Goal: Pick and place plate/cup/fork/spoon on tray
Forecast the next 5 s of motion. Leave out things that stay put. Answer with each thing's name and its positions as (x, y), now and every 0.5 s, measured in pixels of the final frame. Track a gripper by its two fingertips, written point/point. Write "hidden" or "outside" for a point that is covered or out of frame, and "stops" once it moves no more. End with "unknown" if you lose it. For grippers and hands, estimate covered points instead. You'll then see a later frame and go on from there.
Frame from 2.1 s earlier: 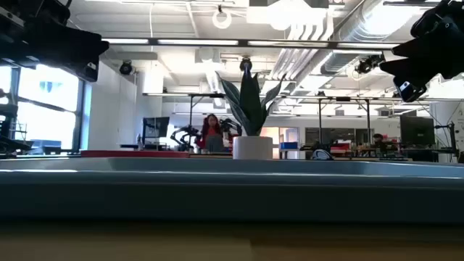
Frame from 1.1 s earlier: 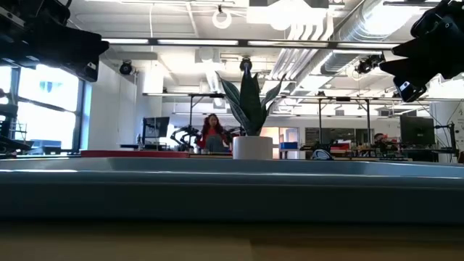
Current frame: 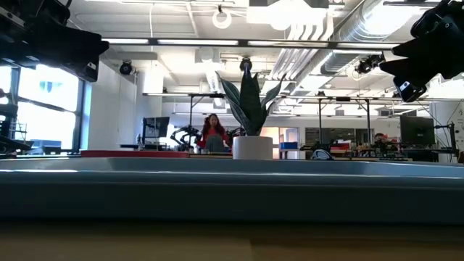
robot's left gripper: (108, 45)/(102, 40) (108, 45)/(102, 40) (108, 45)/(101, 40) (117, 52)/(113, 46) (121, 39)/(119, 32) (123, 39)/(120, 31) (122, 31)/(119, 17) (131, 22)/(131, 12) (139, 46)/(142, 40) (141, 87)/(143, 82) (138, 121)/(142, 119)
robot's right gripper: (393, 54)/(382, 67) (393, 54)/(382, 67) (393, 54)/(382, 67) (393, 54)/(382, 67) (393, 54)/(382, 67) (393, 54)/(382, 67) (393, 54)/(382, 67) (392, 49)/(381, 63) (392, 5)/(379, 22) (383, 7)/(373, 24) (382, 13)/(372, 28)

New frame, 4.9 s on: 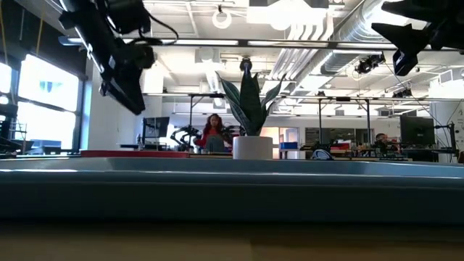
red plate: (135, 157) (135, 157) (135, 157) (133, 156) (130, 153) (139, 136) (149, 120) (166, 83) (183, 46) (201, 20) (222, 41)
robot's left gripper: (140, 115)/(143, 112) (133, 136)/(138, 134) (129, 149)/(132, 148) (125, 160)/(126, 161) (127, 162)/(127, 162) (142, 142)/(142, 142) (156, 107)/(156, 107) (169, 68)/(169, 68) (177, 28)/(177, 28) outside outside
robot's right gripper: (382, 9)/(372, 25) (378, 40)/(370, 52) (376, 42)/(369, 54) (375, 43)/(368, 55) (373, 44)/(367, 56) (372, 45)/(367, 57) (372, 45)/(367, 57) (372, 48)/(367, 59) (372, 48)/(367, 60) (372, 48)/(367, 60) (371, 54)/(366, 64)

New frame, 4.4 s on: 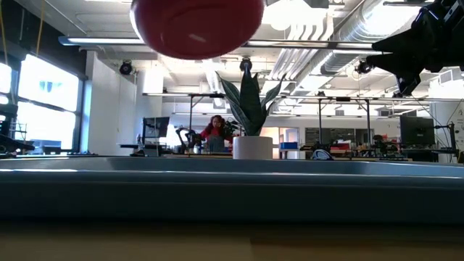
red plate: (197, 16) (218, 37) (239, 58) (253, 80) (241, 108) (230, 136) (232, 150) (233, 160) stops
robot's left gripper: outside outside (175, 22)/(175, 22) (156, 80)/(156, 80) (137, 123)/(137, 123) (134, 143)/(134, 143) (127, 147)/(121, 148) (133, 143)/(126, 144) (168, 80)/(164, 80) (195, 65)/(194, 65) (187, 31)/(186, 30)
robot's right gripper: (372, 48)/(367, 60) (371, 52)/(366, 63) (371, 55)/(366, 65) (371, 55)/(366, 65) (371, 55)/(366, 65) (371, 55)/(366, 65) (371, 55)/(366, 65) (370, 51)/(366, 62) (371, 32)/(365, 45) (376, 5)/(369, 19) outside/(374, 7)

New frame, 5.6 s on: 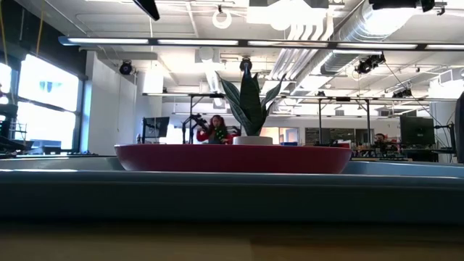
robot's left gripper: (158, 21)/(159, 20) (148, 27)/(149, 27) (150, 51)/(151, 51) (152, 60)/(153, 60) stops
robot's right gripper: (368, 3)/(371, 8) (363, 35)/(368, 39) (361, 70)/(366, 75) (361, 102)/(365, 105) (369, 128)/(371, 129) (387, 145)/(388, 146) (390, 159)/(392, 158) (389, 159)/(392, 158) (401, 172)/(403, 170) (401, 171)/(401, 171) (395, 159)/(396, 159)

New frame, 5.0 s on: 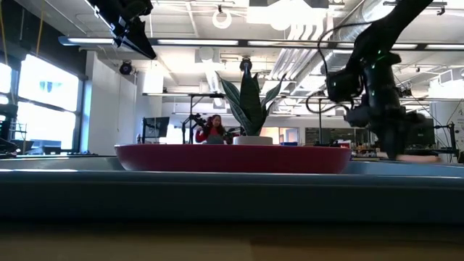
fork with pink handle: (401, 157) (378, 120) (371, 102) (380, 92) (380, 102) (384, 122) (389, 150) (391, 164) (389, 172) stops
robot's right gripper: (393, 158)/(395, 158) (371, 120)/(374, 121) (361, 100)/(363, 101) (368, 92)/(371, 94) (353, 86)/(356, 88) (366, 117)/(371, 117) (377, 151)/(382, 151) (382, 168)/(388, 168) (383, 178)/(389, 178) (382, 178)/(394, 178) (376, 178)/(390, 178)

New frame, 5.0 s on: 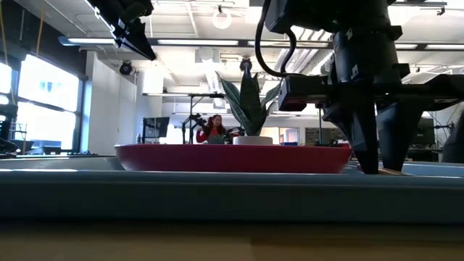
robot's left gripper: (155, 59)/(155, 59) (155, 59)/(155, 59) (155, 59)/(155, 59) (155, 59)/(155, 59) (155, 59)/(155, 59) (155, 59)/(155, 59) (155, 59)/(155, 59) (157, 50)/(157, 49) (160, 8)/(162, 5) outside (79, 14)/(74, 4)
robot's right gripper: (377, 178)/(391, 178) (380, 178)/(395, 178) (372, 179)/(401, 178) (370, 180)/(399, 179) (369, 179)/(399, 179) (372, 176)/(401, 175) (377, 165)/(400, 165) (354, 132)/(373, 133) (338, 99)/(351, 102) (339, 69)/(349, 73) (332, 74)/(341, 76)

